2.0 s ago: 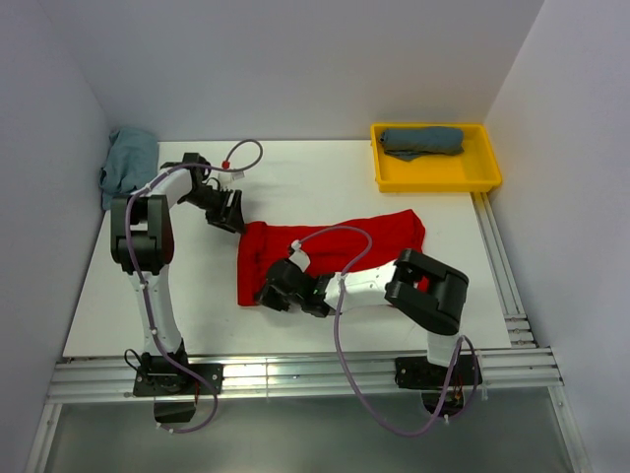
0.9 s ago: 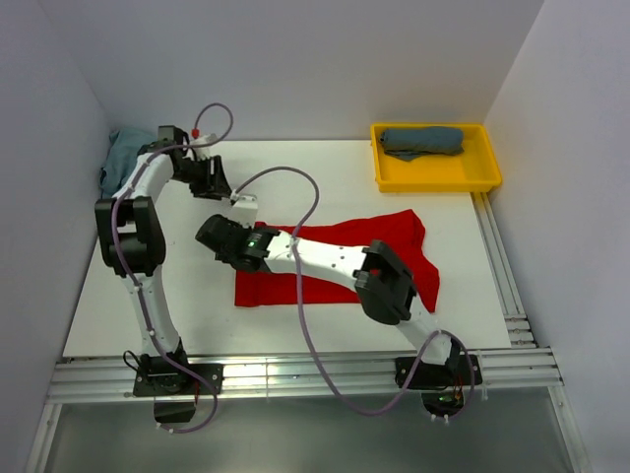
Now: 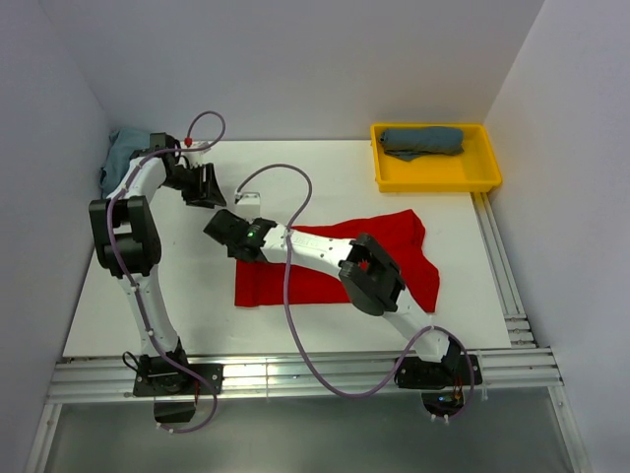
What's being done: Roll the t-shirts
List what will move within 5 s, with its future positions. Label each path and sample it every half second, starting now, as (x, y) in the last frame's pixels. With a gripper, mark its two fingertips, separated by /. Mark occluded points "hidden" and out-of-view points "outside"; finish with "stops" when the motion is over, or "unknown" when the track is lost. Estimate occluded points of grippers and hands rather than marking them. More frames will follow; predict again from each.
robot's left gripper: (215, 206)/(226, 204) (229, 211)/(239, 210) (229, 215)/(239, 215) (229, 216)/(239, 215) (233, 217)/(243, 217) (233, 218)/(243, 218) (237, 225)/(247, 224) (240, 239)/(249, 237) (250, 238)/(257, 238) stops
robot's right gripper: (239, 248)/(251, 248) (233, 252)/(246, 251) (238, 261)/(253, 261) (239, 261)/(256, 260) (236, 263)/(252, 262) (249, 262)/(250, 262) (254, 265)/(254, 265) (253, 260)/(253, 260) (252, 258)/(252, 258) (255, 259)/(260, 263) (246, 252)/(259, 257)

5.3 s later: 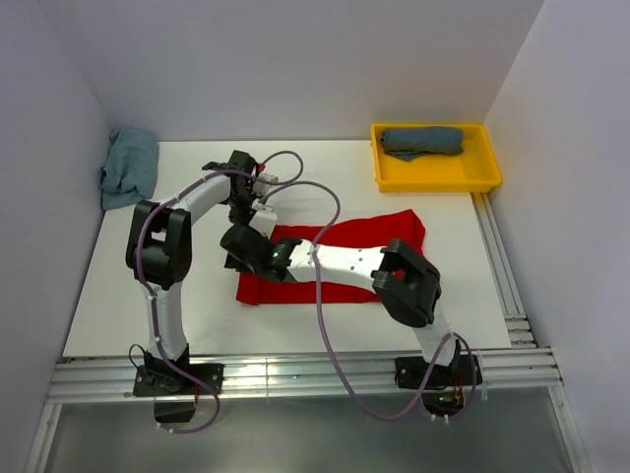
robot's left gripper: (255, 235)/(255, 235) (255, 235)/(255, 235) (256, 236)/(256, 236) (257, 236)/(257, 236) (257, 236)/(257, 236) (259, 229)/(262, 230) (249, 214)/(262, 218) (238, 242)/(248, 241) (252, 247)/(261, 246) (261, 246)/(265, 246) (263, 245)/(263, 245)
robot's right gripper: (230, 257)/(245, 259) (237, 272)/(253, 273) (239, 275)/(256, 275) (234, 277)/(252, 276) (244, 281)/(248, 281) (261, 280)/(261, 280) (260, 277)/(260, 277) (260, 275)/(260, 275) (263, 277)/(263, 277) (267, 280)/(267, 280) (262, 266)/(271, 271)

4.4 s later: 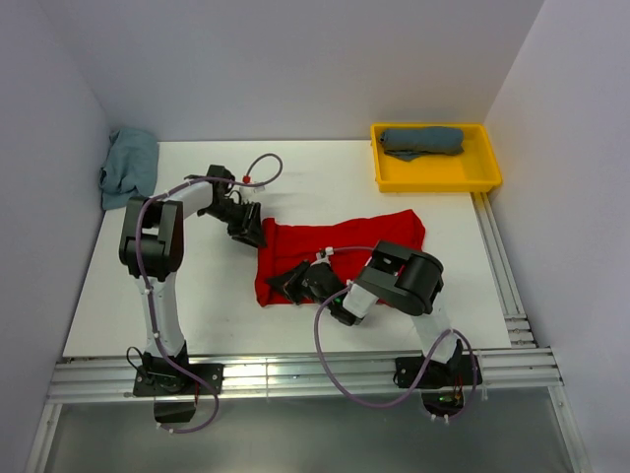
robot's left gripper: (260, 246)/(266, 245) (263, 245)/(263, 245) (263, 245)/(263, 245) (264, 244)/(264, 244) (264, 244)/(264, 244) (264, 244)/(264, 244) (263, 243)/(263, 243) (263, 242)/(263, 242) (263, 242)/(263, 242) (263, 242)/(263, 242) (261, 229)/(273, 230)
robot's right gripper: (267, 280)/(267, 280) (264, 269)/(271, 274) (257, 263)/(269, 266) (258, 281)/(273, 284) (270, 295)/(270, 295) (264, 291)/(277, 295) (257, 264)/(275, 266) (256, 262)/(272, 261) (253, 255)/(268, 254) (257, 262)/(270, 261) (268, 267)/(271, 267)

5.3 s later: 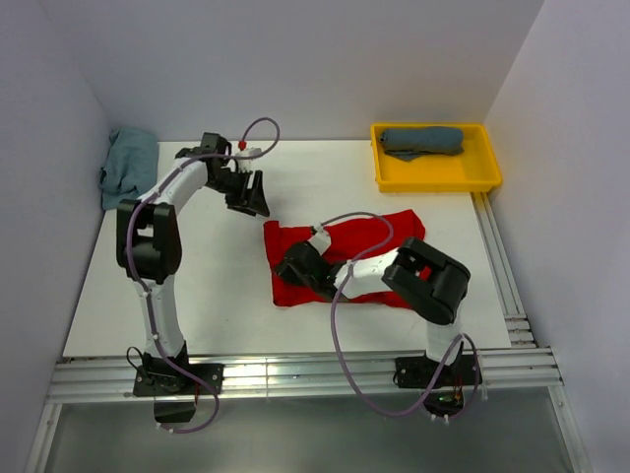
robot's left gripper: (257, 215)/(270, 215) (264, 240)/(274, 239) (279, 241)/(279, 241) (276, 239)/(276, 239) (278, 240)/(278, 240) (279, 240)/(279, 240) (278, 230)/(292, 233) (269, 231)/(282, 232) (283, 236)/(287, 236) stops
robot's right gripper: (276, 268)/(279, 269) (274, 266)/(275, 268) (274, 263)/(277, 269) (268, 252)/(285, 259) (267, 269)/(286, 270) (283, 278)/(285, 278) (303, 279)/(304, 279) (293, 278)/(293, 279) (289, 279)/(289, 280) (279, 274)/(294, 281) (281, 255)/(296, 257)

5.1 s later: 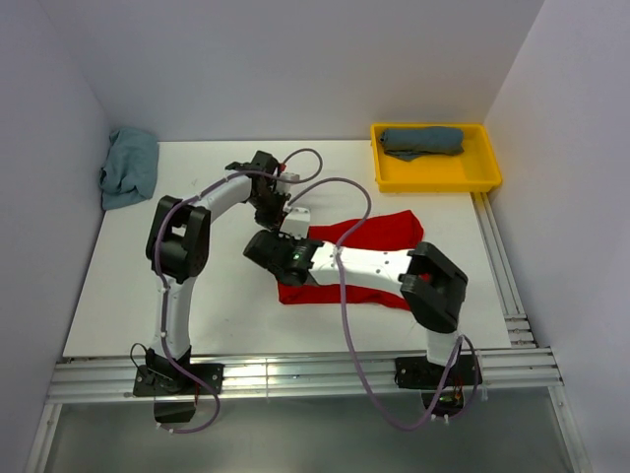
robot's left gripper: (283, 236)/(283, 236) (283, 237)/(283, 237) (284, 237)/(284, 237) (281, 229)/(295, 233) (268, 223)/(281, 224) (279, 239)/(288, 238) (279, 241)/(279, 241) (278, 240)/(278, 240) (278, 240)/(278, 240) (277, 239)/(280, 240) (271, 227)/(286, 229)
robot's right gripper: (278, 254)/(293, 256) (277, 264)/(291, 263) (278, 277)/(292, 275) (293, 282)/(297, 283) (292, 277)/(294, 278) (280, 275)/(281, 277) (272, 271)/(280, 280) (269, 263)/(287, 267) (270, 268)/(286, 268) (281, 274)/(284, 274) (287, 277)/(289, 278)

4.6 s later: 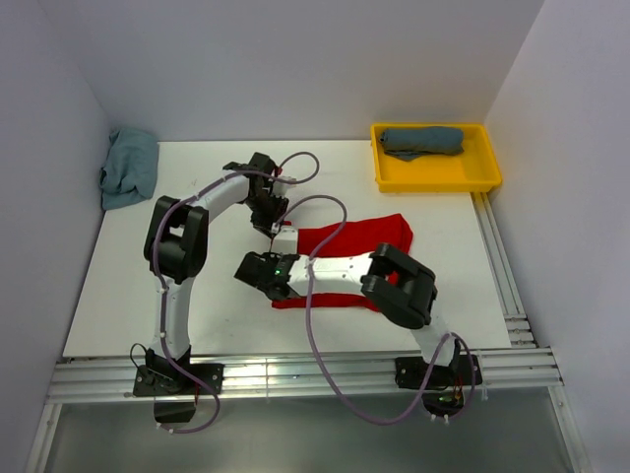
red t-shirt: (345, 266) (347, 266) (342, 266) (338, 266) (334, 265) (333, 265) (334, 265) (335, 265) (326, 266) (322, 266) (319, 266)
robot's left gripper: (276, 239)/(281, 240) (269, 226)/(283, 228) (273, 244)/(281, 242) (276, 243)/(276, 243) (270, 241)/(270, 241) (271, 241)/(271, 241) (269, 237)/(279, 240) (263, 209)/(279, 211) (245, 235)/(259, 234) (261, 237)/(262, 237) (266, 238)/(266, 238)
robot's right gripper: (282, 275)/(285, 275) (287, 276)/(289, 277) (277, 275)/(278, 277) (264, 263)/(275, 272) (259, 258)/(278, 263) (262, 268)/(279, 268) (268, 274)/(274, 273) (273, 274)/(276, 276) (253, 272)/(255, 274) (260, 273)/(262, 277) (250, 257)/(265, 264)

